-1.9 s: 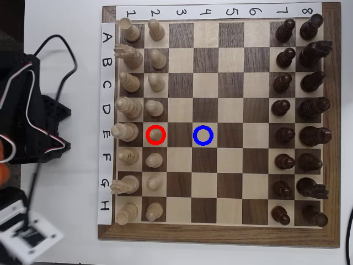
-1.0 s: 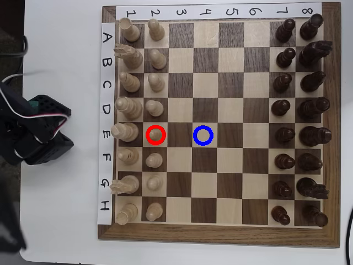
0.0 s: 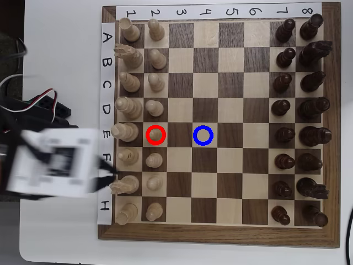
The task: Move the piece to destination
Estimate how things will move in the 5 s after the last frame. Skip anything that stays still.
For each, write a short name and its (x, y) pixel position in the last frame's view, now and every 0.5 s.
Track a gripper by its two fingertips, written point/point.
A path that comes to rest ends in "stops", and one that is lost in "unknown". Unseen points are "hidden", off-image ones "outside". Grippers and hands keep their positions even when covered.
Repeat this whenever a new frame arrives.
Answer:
gripper: (124, 178)/(124, 178) (139, 168)/(139, 168) (131, 156)/(131, 159) (141, 138)/(139, 153) (150, 141)/(147, 161) (147, 134)/(144, 154) (151, 132)/(148, 152) (153, 128)/(151, 148) (153, 125)/(150, 144) (155, 123)/(152, 142) (157, 127)/(154, 144)

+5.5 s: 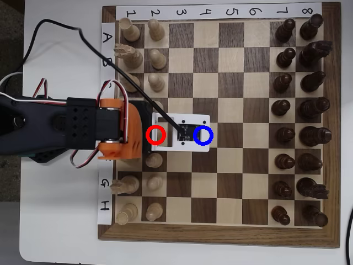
light wooden pawn: (156, 134) (156, 134) (156, 134) (156, 134) (158, 133) (163, 131) (167, 129) (189, 130) (205, 130) (206, 135) (205, 136)
gripper: (157, 127)/(154, 143) (157, 129)/(155, 140) (157, 130)/(156, 135) (158, 132)/(158, 136) (164, 135)/(163, 139) (167, 132)/(166, 137) (173, 127)/(172, 132) (198, 127)/(198, 132) (213, 126)/(213, 130) (215, 132)/(215, 137) (214, 133)/(214, 138)

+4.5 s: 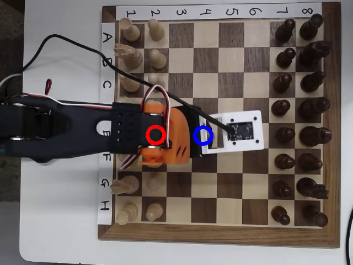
gripper: (215, 132)/(215, 137) (214, 133)/(214, 138) (215, 130)/(215, 134) (216, 130)/(216, 135) (212, 135)/(211, 140) (210, 133)/(210, 138) (210, 133)/(210, 138) (208, 133)/(207, 137) (210, 130)/(210, 134) (213, 134)/(213, 140) (211, 134)/(211, 146)

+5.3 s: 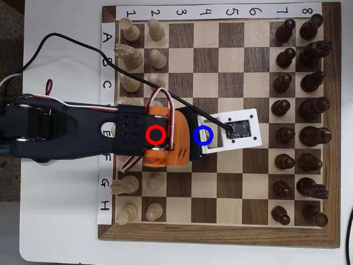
gripper: (209, 134)/(209, 153) (200, 122)/(203, 144) (154, 155)/(155, 156) outside (36, 249)/(36, 249) (41, 234)/(41, 234) (42, 231)/(42, 231) (43, 226)/(43, 226) stops

